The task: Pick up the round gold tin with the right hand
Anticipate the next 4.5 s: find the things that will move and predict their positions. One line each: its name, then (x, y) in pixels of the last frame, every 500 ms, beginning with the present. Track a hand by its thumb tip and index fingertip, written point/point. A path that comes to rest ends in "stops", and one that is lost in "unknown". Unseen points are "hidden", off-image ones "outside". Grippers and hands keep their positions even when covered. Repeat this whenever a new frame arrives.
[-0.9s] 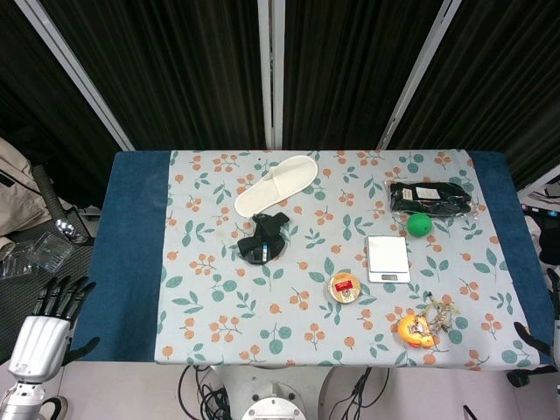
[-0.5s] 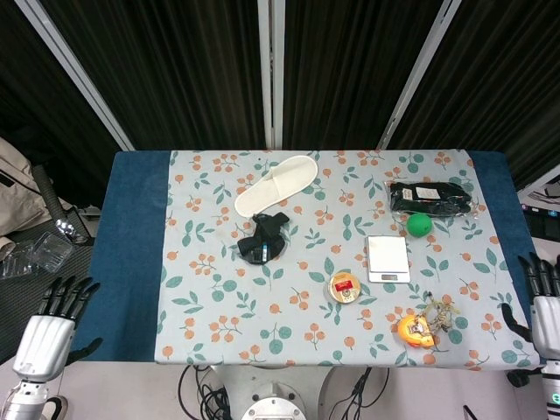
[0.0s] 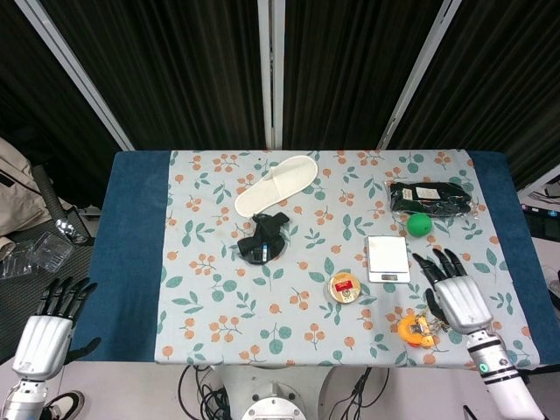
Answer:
round gold tin: (345, 287) (345, 287) (345, 287) (345, 287) (345, 287) (344, 286) (339, 283) (342, 278) (380, 260) (392, 258)
left robot hand: (100, 338)/(96, 283) (96, 342)/(92, 287) (95, 342)/(91, 287) (94, 342)/(90, 287) (92, 342)/(87, 287) stops
right robot hand: (428, 290)/(413, 254) (385, 292)/(366, 262) (381, 291)/(363, 262) (381, 291)/(362, 262) (378, 290)/(358, 258) (363, 299)/(341, 255) (344, 298)/(322, 262) (345, 295)/(328, 263) (380, 276)/(370, 242) (392, 275)/(382, 229)

